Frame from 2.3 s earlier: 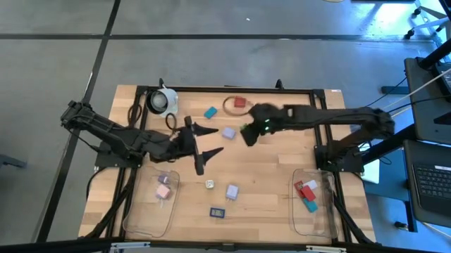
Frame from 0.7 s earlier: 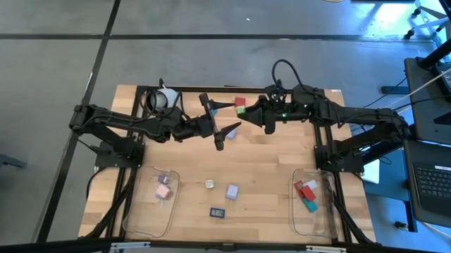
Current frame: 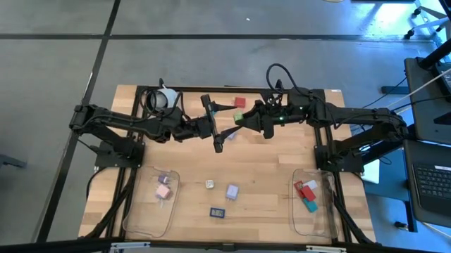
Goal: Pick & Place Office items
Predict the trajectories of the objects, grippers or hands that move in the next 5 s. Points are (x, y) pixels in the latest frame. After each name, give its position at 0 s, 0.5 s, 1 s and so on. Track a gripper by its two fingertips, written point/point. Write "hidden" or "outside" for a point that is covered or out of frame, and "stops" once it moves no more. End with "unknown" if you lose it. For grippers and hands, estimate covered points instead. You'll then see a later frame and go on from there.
small green charger plug: (238, 117) (238, 118) (239, 119) (236, 131) (234, 143) hidden hidden hidden hidden hidden hidden
robot's left gripper: (237, 107)/(242, 125) (239, 112)/(241, 123) (239, 114)/(241, 124) (237, 114)/(240, 124) (234, 139)/(236, 148) (200, 179)/(202, 185) (163, 186)/(169, 191) (162, 185)/(168, 190) (162, 185)/(168, 190) (154, 191)/(163, 198) (181, 178)/(188, 186)
robot's right gripper: (236, 123)/(235, 120) (236, 124)/(235, 121) (236, 126)/(235, 121) (243, 130)/(241, 122) (259, 130)/(259, 121) (253, 134)/(257, 123) (247, 138)/(251, 127) stops

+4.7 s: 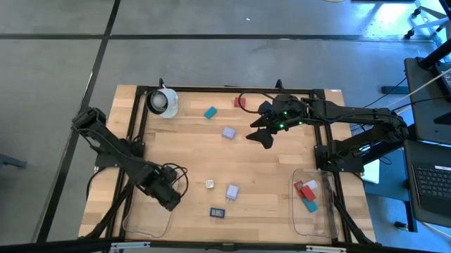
green and white charger plug: (209, 184) hidden hidden hidden hidden hidden hidden (230, 143) (234, 142) (234, 150) (215, 172)
robot's left gripper: (160, 192)/(168, 199) (194, 168)/(200, 177) (210, 166)/(214, 180) (210, 178)/(210, 192) (209, 177)/(210, 190) (210, 179)/(211, 187) (219, 175)/(220, 182) (228, 143)/(230, 150) (233, 135)/(235, 145) (232, 145)/(234, 155) (215, 168)/(217, 175)
robot's right gripper: (246, 137)/(251, 126) (246, 138)/(251, 127) (247, 146)/(250, 135) (247, 147)/(250, 136) (247, 145)/(250, 134) (247, 145)/(250, 134) (247, 145)/(250, 133) (246, 142)/(250, 131) stops

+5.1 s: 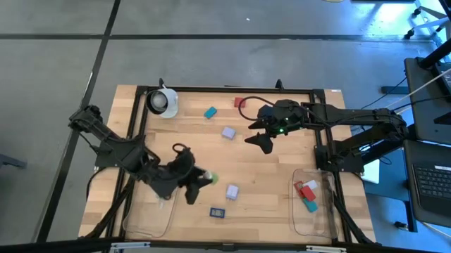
green and white charger plug: (211, 177) hidden hidden hidden hidden hidden (166, 220) stops
robot's left gripper: (209, 174)/(212, 180) (161, 195)/(167, 199) (149, 210)/(156, 213) (153, 210)/(159, 213) (153, 210)/(160, 214) (153, 211)/(163, 215) (179, 192)/(184, 194) (209, 159)/(210, 166) (224, 147)/(228, 156) (231, 147)/(236, 159) (232, 180)/(229, 192)

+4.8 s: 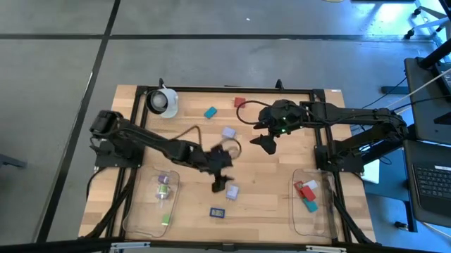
lavender charger plug: (232, 192) (232, 192) (232, 192) (232, 192) (233, 192) (233, 192) (235, 189) (239, 174) (236, 145) (238, 137) (240, 142)
robot's left gripper: (233, 167)/(234, 179) (235, 185)/(231, 198) (236, 186)/(232, 200) (236, 185)/(231, 198) (234, 185)/(230, 199) (235, 186)/(231, 199) (235, 185)/(233, 196) (240, 167)/(240, 180) (233, 139)/(238, 152) (234, 129)/(240, 143) (234, 134)/(240, 147)

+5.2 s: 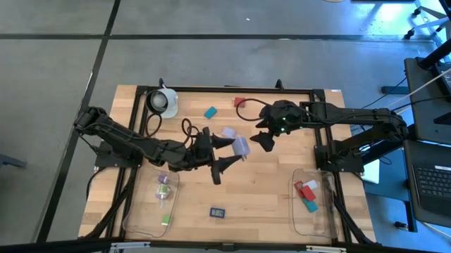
lavender charger plug: (241, 147) (211, 161) (182, 175) (158, 186) hidden hidden hidden hidden (150, 209) stops
robot's left gripper: (237, 141)/(241, 154) (221, 154)/(223, 166) (179, 175)/(182, 185) (147, 195)/(153, 204) (148, 200)/(153, 211) (148, 200)/(154, 212) (143, 203)/(149, 216) (161, 189)/(167, 200) (194, 161)/(196, 175) (196, 148)/(201, 161) (196, 149)/(202, 160)
robot's right gripper: (250, 139)/(256, 127) (249, 130)/(258, 121) (249, 128)/(258, 119) (249, 127)/(259, 117) (249, 127)/(259, 117) (249, 127)/(259, 117) (249, 127)/(259, 117) (249, 127)/(259, 118) (244, 139)/(251, 128) (225, 177)/(227, 161) (220, 210)/(218, 193)

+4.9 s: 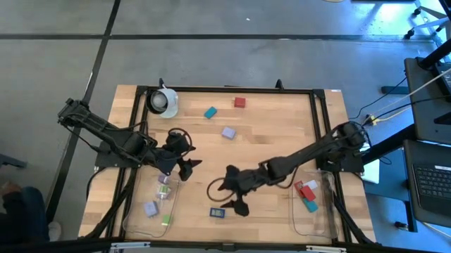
dark blue stamp: (217, 213) (217, 213) (217, 213) (217, 212) (216, 208) (219, 191) (231, 148) (251, 123) (262, 130) (269, 158) (273, 176)
robot's left gripper: (196, 149)/(202, 161) (197, 151)/(204, 161) (197, 157)/(203, 167) (197, 155)/(203, 165) (197, 152)/(204, 162) (197, 152)/(204, 162) (197, 151)/(204, 161) (196, 142)/(204, 152) (193, 127)/(203, 135) (193, 113)/(204, 118) (197, 116)/(207, 123)
robot's right gripper: (221, 206)/(219, 190) (221, 216)/(220, 199) (222, 223)/(221, 206) (221, 217)/(221, 202) (221, 214)/(221, 207) (221, 197)/(224, 190) (233, 155)/(238, 148) (258, 122)/(265, 116) (255, 128)/(260, 120) (260, 155)/(264, 149) (292, 192)/(296, 187)

